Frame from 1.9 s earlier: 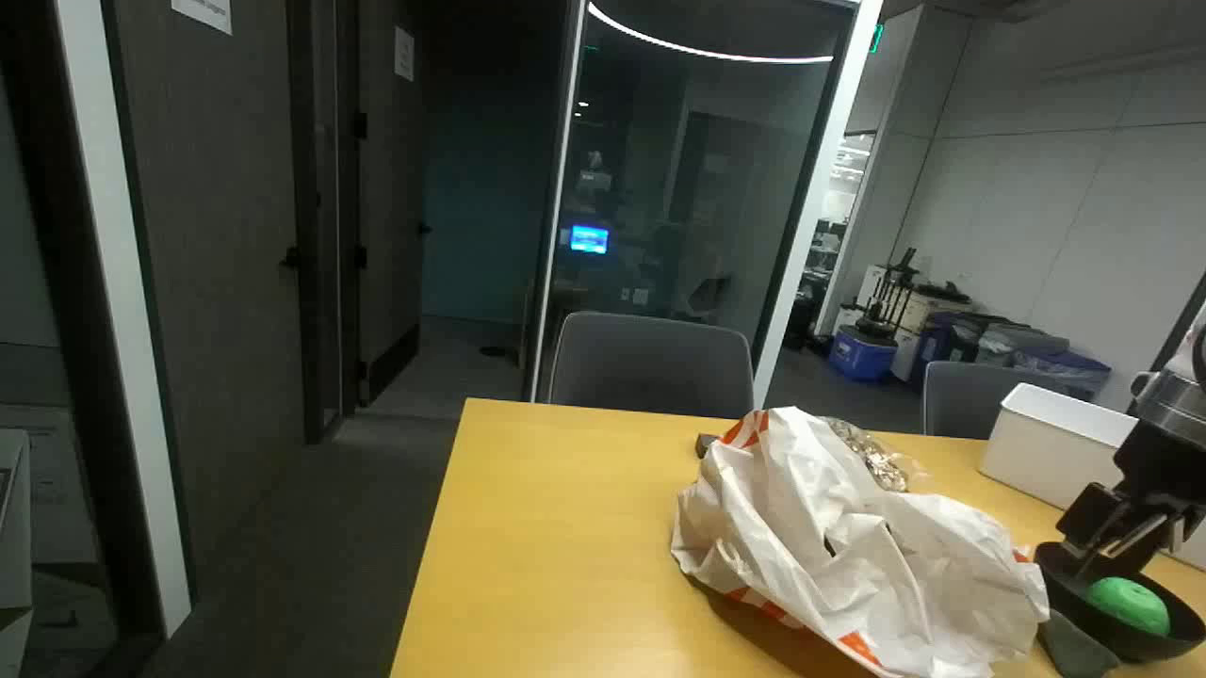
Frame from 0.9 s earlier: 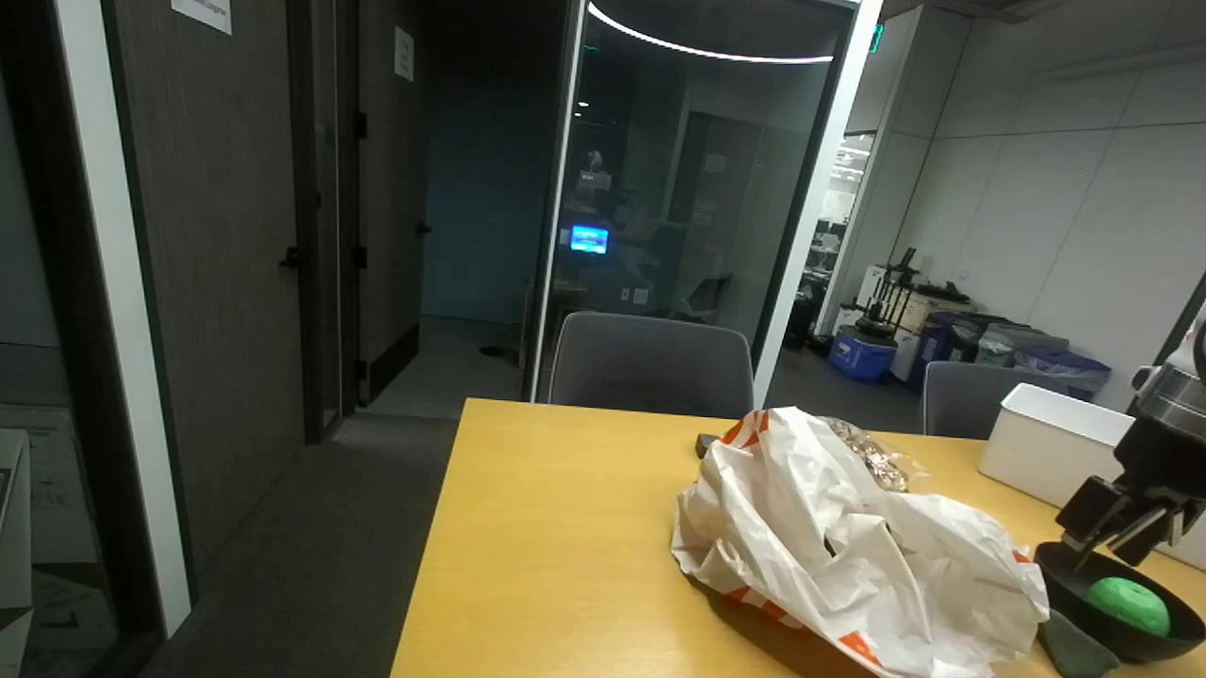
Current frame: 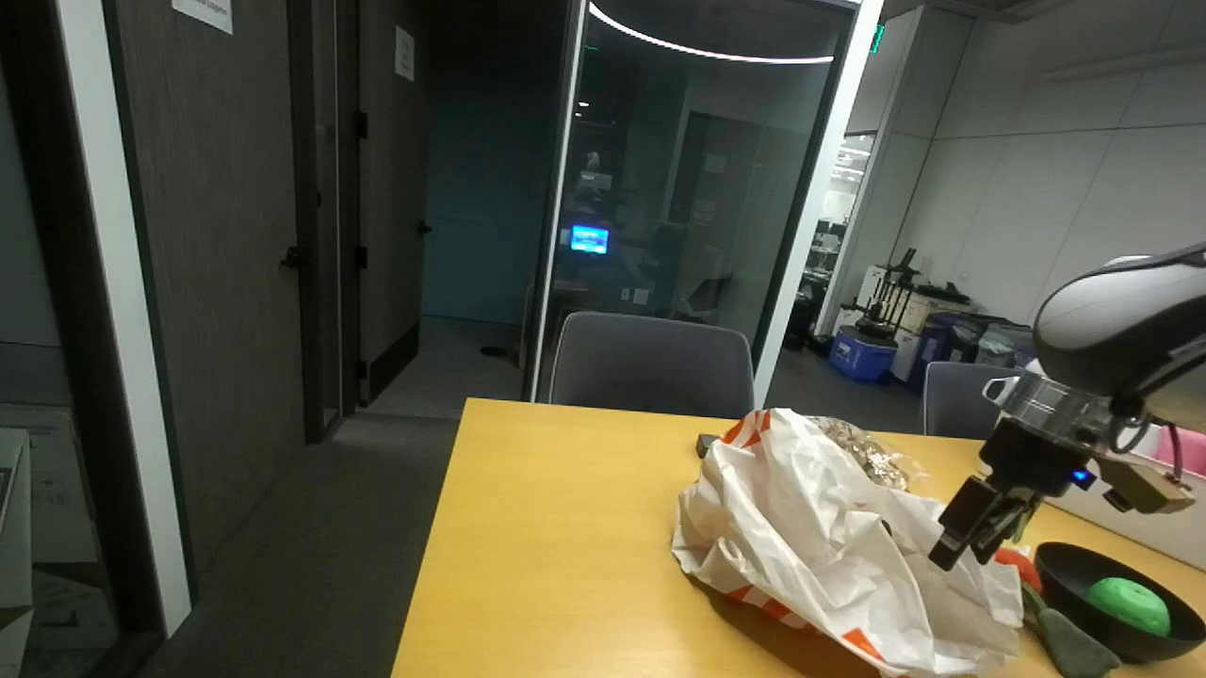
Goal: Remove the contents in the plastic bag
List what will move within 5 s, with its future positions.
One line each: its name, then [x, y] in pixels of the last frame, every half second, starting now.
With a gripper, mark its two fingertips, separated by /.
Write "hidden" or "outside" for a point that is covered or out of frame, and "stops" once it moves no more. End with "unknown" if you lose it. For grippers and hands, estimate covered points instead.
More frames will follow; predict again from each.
gripper: [973, 557]/[939, 564] [942, 534]/[902, 537] [976, 546]/[935, 557] [1000, 564]/[961, 582] [963, 548]/[925, 541] [919, 550]/[889, 520] [911, 551]/[876, 524] [926, 556]/[881, 541] [885, 555]/[845, 552] [858, 536]/[822, 541] [878, 538]/[842, 546]

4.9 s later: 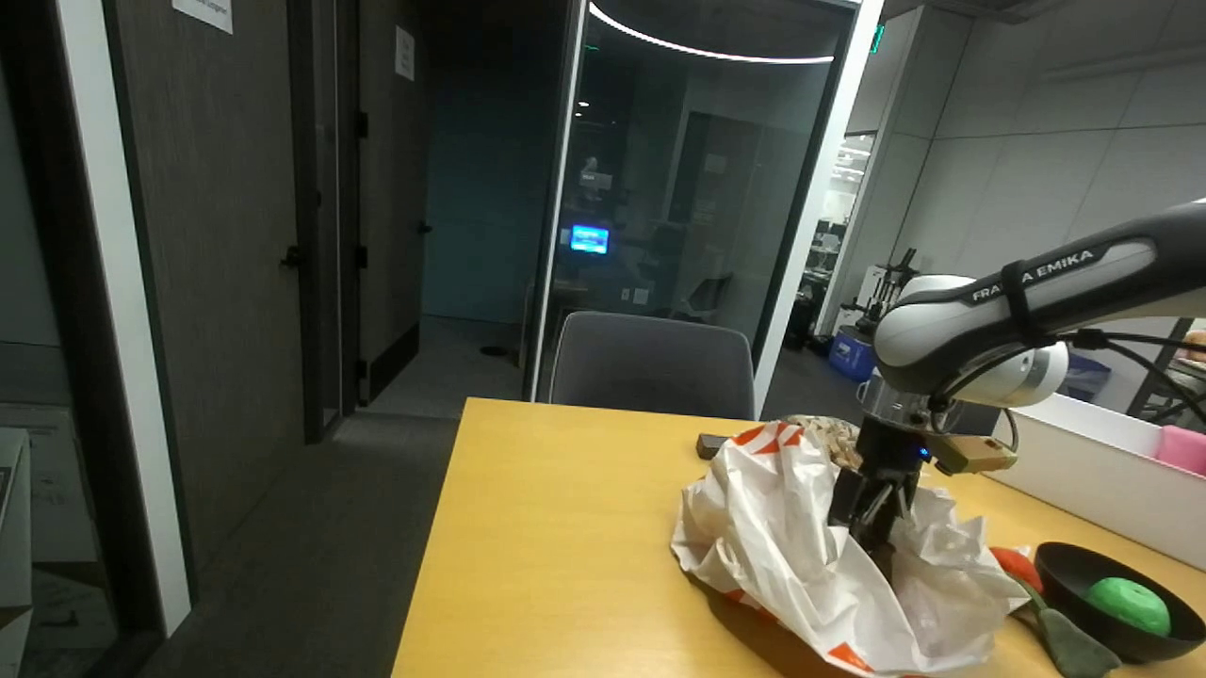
brown plush toy: [869, 556] [869, 556] hidden hidden hidden hidden [1003, 512] [1073, 458] [1138, 426] [1179, 454] [1182, 466]
gripper: [875, 536]/[839, 544] [879, 551]/[843, 558] [861, 548]/[836, 555] [851, 553]/[845, 554] [856, 537]/[852, 537] [906, 519]/[902, 520] [1007, 522]/[1002, 523] [1100, 468]/[1093, 470] outside/[1198, 457] outside outside

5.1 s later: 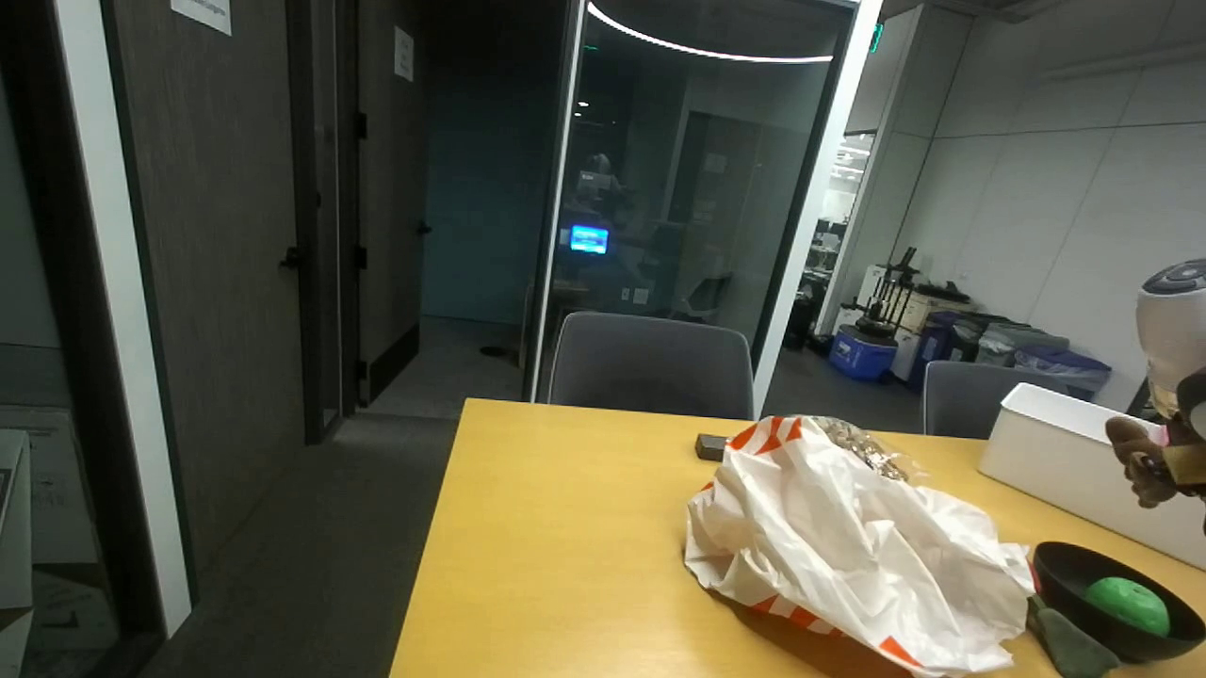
brown plush toy: [1182, 469] [1179, 552] [1168, 578] stops
gripper: outside outside/[1179, 490] [1092, 468]/[1014, 460] [986, 480]/[917, 467] [981, 528]/[920, 509] [983, 572]/[936, 551] [917, 564]/[875, 548] [893, 540]/[853, 515] [899, 543]/[861, 507] [905, 563]/[862, 547] [869, 550]/[828, 544]

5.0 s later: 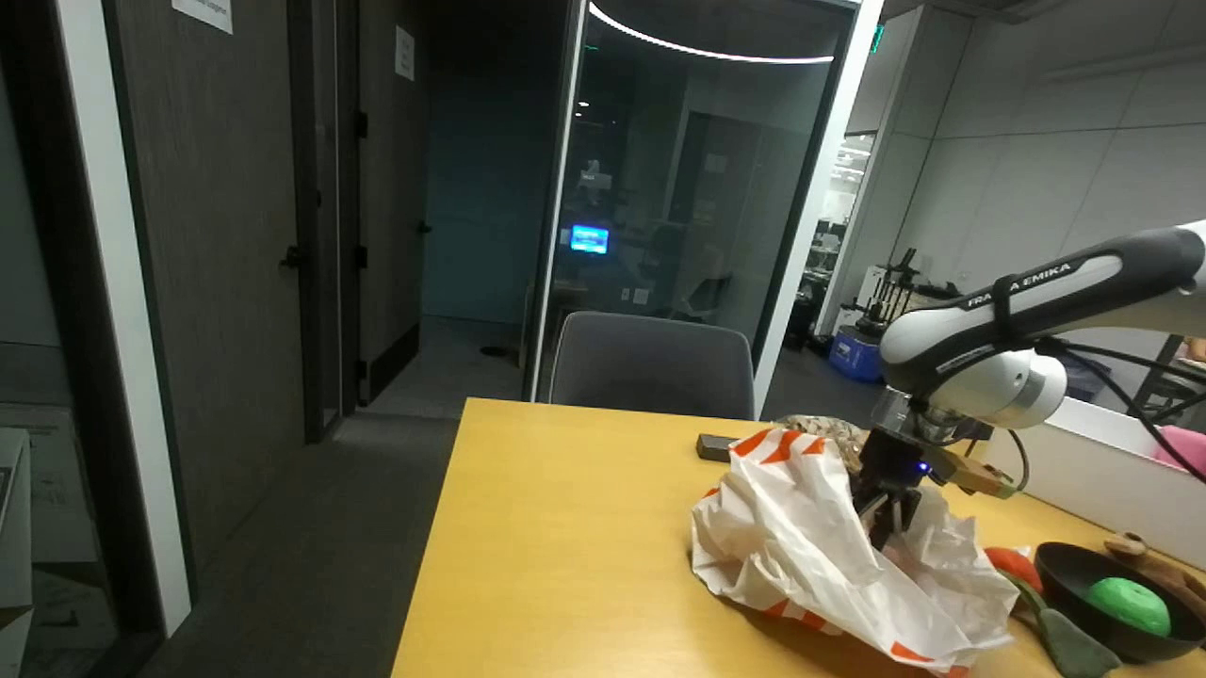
white and orange plastic bag: [848, 554] [855, 553] [869, 548] stops
gripper: [869, 550]/[828, 544] [860, 523]/[822, 528] [858, 524]/[822, 534] [838, 518]/[809, 529] [821, 520]/[804, 526] [836, 522]/[820, 526] [875, 504]/[859, 507] [918, 484]/[898, 491] [996, 460]/[968, 470] [1138, 465]/[1090, 471] [1191, 493]/[1137, 488]

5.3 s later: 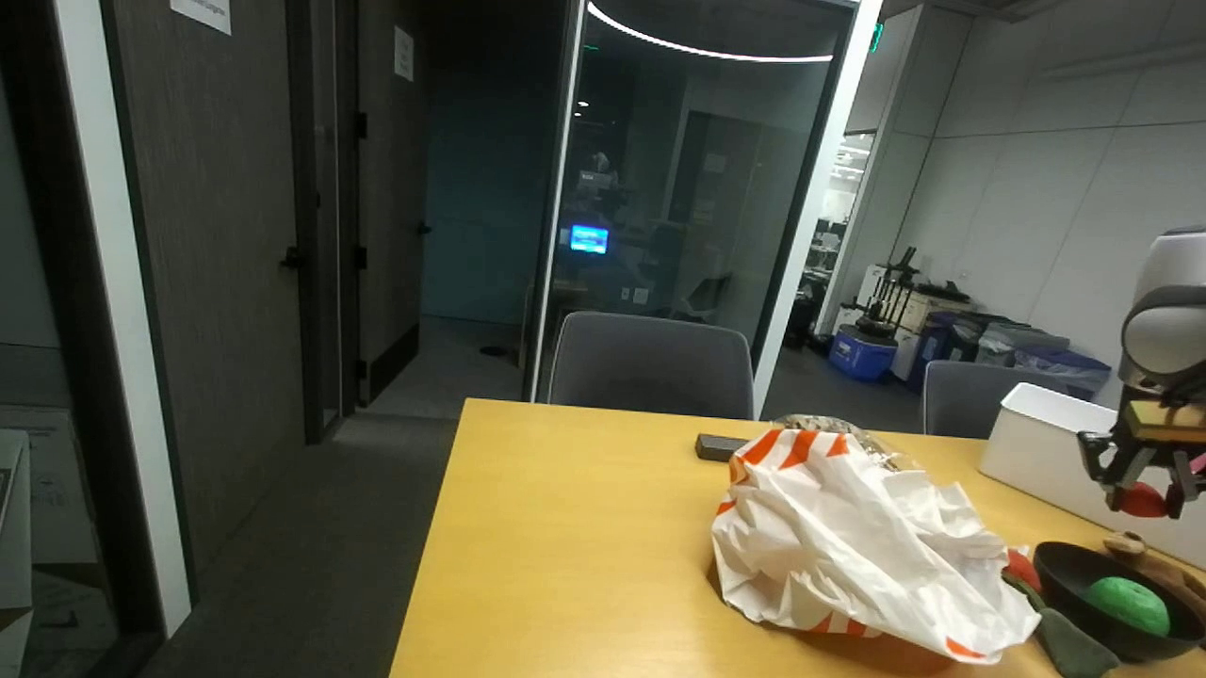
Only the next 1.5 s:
red toy strawberry: [1140, 499] [1097, 550] [1066, 588] [1063, 588]
gripper: [1167, 513]/[1115, 507] [1133, 553]/[1084, 544] [1124, 547]/[1043, 525] [1124, 491]/[1040, 474]

